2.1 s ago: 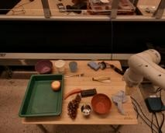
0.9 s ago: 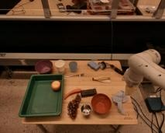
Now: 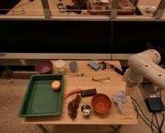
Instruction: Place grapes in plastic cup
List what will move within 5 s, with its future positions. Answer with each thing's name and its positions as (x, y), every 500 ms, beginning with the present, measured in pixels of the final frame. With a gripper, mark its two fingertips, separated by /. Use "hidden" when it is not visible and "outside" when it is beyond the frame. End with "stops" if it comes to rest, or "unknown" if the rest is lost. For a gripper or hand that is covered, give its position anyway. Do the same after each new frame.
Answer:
robot's right gripper: (127, 94)/(123, 79) (125, 94)/(119, 79) (110, 97)/(100, 82) (103, 101)/(92, 85) (99, 103)/(86, 89) (81, 108)/(65, 98) (74, 112)/(57, 105) (76, 111)/(59, 104) (77, 108)/(61, 102) (77, 107)/(62, 101) (78, 107)/(63, 102)

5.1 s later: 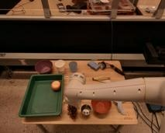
bunch of red grapes: (74, 107) (74, 107) (74, 107) (74, 107) (73, 108) (71, 105) (71, 100) (70, 94) (70, 90) (68, 86) (65, 74)
robot's right gripper: (78, 107)/(63, 102) (79, 107)/(64, 103) (79, 109)/(64, 105) (79, 111)/(65, 107) (74, 110)/(67, 108) (69, 109)/(68, 108) (69, 102)/(68, 101) (69, 89)/(67, 89) (69, 89)/(67, 89) (67, 85)/(65, 85) (64, 73)/(63, 72)

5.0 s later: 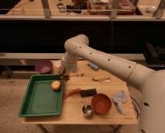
bunch of red grapes: (65, 74) (68, 73) (69, 70) (69, 68) (70, 65) (70, 64) (70, 62) (70, 63) stops
robot's right gripper: (64, 73)/(63, 72) (68, 72)/(67, 71) (67, 72)/(66, 71) (66, 66)/(66, 65) (68, 64)/(68, 64) (69, 63)/(68, 62) (69, 61)/(68, 60) (70, 60)/(69, 60) stops

